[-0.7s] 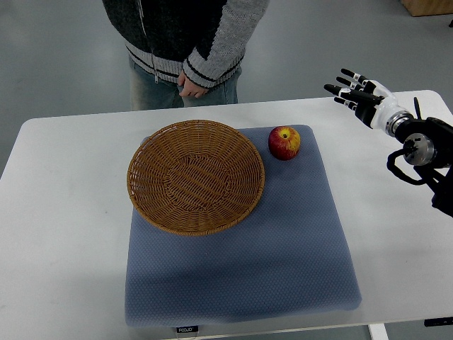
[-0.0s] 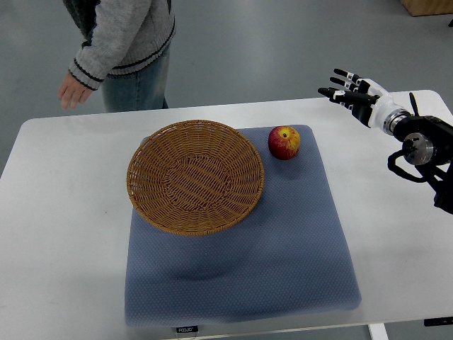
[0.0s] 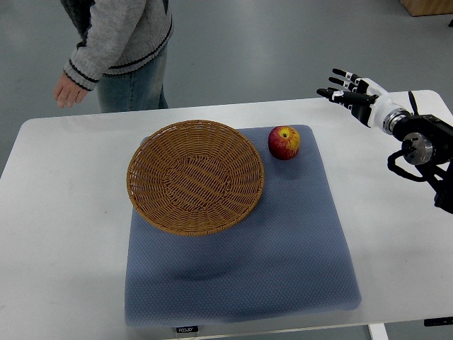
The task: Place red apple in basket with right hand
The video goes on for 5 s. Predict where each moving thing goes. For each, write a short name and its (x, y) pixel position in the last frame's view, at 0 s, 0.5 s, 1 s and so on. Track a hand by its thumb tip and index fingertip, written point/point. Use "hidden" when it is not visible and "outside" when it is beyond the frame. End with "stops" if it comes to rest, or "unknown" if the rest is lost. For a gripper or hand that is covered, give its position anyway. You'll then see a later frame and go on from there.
red apple: (284, 143) (284, 143) (284, 143) (284, 143) (284, 143) (279, 129) (248, 137) (202, 167) (194, 181) (192, 178) (196, 181)
white and black robot hand: (317, 91)/(333, 71) (297, 119)/(300, 86) (285, 143)/(274, 103) (281, 157)/(260, 119) (281, 163)/(260, 127) (279, 149)/(261, 116) (250, 157)/(228, 128) (210, 187)/(177, 161) (205, 200)/(170, 177) (198, 187)/(158, 155) (209, 117)/(192, 71)
human hand: (55, 97)/(60, 107) outside outside (49, 64)/(57, 74) outside (28, 54)/(42, 62) (22, 51)/(30, 58) (15, 49)/(21, 55) (19, 52)/(24, 57) outside outside

